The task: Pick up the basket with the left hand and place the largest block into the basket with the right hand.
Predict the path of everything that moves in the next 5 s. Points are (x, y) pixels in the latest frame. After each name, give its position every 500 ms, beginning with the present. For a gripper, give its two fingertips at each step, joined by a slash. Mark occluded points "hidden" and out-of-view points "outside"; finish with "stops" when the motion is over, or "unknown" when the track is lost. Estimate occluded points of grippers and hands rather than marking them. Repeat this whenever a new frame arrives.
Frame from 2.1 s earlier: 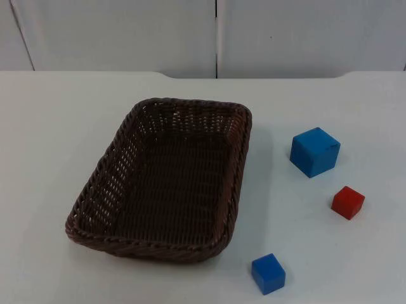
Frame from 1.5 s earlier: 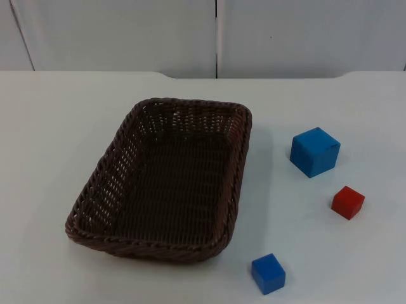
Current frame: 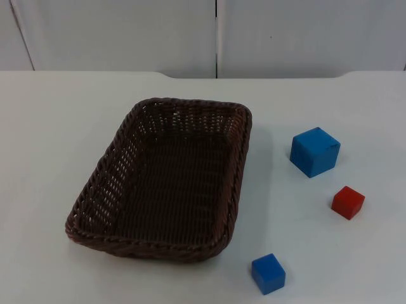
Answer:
brown wicker basket: (164, 177) (164, 177) (164, 177) (164, 177) (164, 177) (164, 177) (164, 177) (164, 178) (163, 179) (164, 164) (159, 126)
robot's left gripper: outside outside outside outside (21, 49)/(78, 48) (68, 98)/(116, 98) (86, 144)/(131, 143) (108, 167)/(149, 166) (118, 168)/(139, 167) (126, 156)/(133, 155) (117, 73)/(125, 71)

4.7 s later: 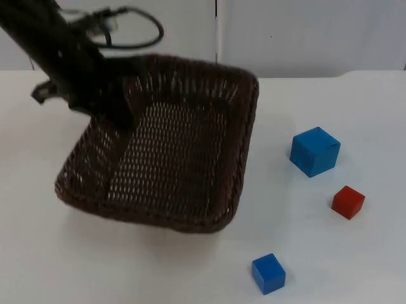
brown wicker basket: (164, 143) (156, 114) (154, 153) (155, 197) (154, 203) stops
robot's left gripper: (124, 121)/(131, 120) (110, 67)/(118, 64) (99, 132)/(107, 129) (85, 179)/(94, 175) stops
robot's right gripper: outside outside outside outside outside outside outside outside (388, 88)/outside (341, 126)/(388, 107) (301, 148)/(344, 128)

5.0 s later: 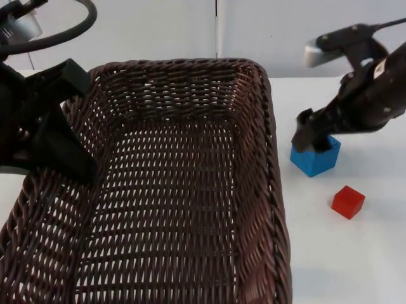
large blue cube: (315, 152) (315, 152) (315, 152) (316, 150) (345, 98) (386, 29) (403, 18) (402, 18) (315, 30) (239, 50) (206, 95)
robot's right gripper: (301, 148)/(344, 128) (291, 156)/(333, 137) (289, 159)/(330, 141) (300, 159)/(322, 149) (322, 98)/(347, 88) (387, 25)/outside (403, 18)/outside (400, 18)/outside (319, 23)/(347, 6) (216, 56)/(243, 35) (194, 103)/(221, 83)

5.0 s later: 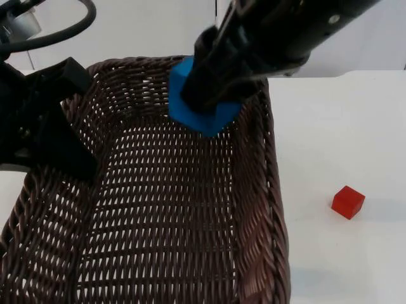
brown wicker basket: (153, 200) (152, 201) (151, 202) (151, 202) (150, 201) (149, 190) (167, 156) (189, 151) (195, 165) (211, 166) (219, 165)
large blue cube: (206, 95) (207, 125) (207, 143) (207, 143) (209, 144) (206, 140) (215, 124) (229, 128) (232, 143) (240, 143) (244, 141)
robot's left gripper: (85, 178)/(94, 174) (85, 178)/(94, 174) (84, 178)/(93, 174) (84, 178)/(93, 174) (84, 178)/(93, 174) (82, 160)/(90, 157) (114, 140)/(121, 138) (149, 136)/(155, 133) (152, 161)/(157, 158) (161, 152)/(177, 141) (161, 151)/(179, 140)
robot's right gripper: (194, 103)/(221, 83) (187, 119)/(220, 92) (207, 63)/(247, 30) (320, 25)/outside outside outside outside outside outside outside (370, 14)/outside

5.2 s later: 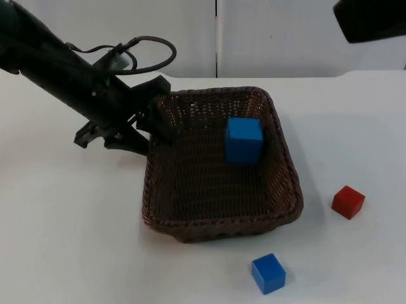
robot's left gripper: (155, 153)/(173, 142) (139, 136)/(159, 128) (136, 124)/(158, 116) (110, 130)/(136, 123) (54, 88)/(84, 83) outside outside outside outside outside outside
robot's right gripper: (371, 14)/outside (375, 14)/outside outside outside outside outside outside outside outside outside outside

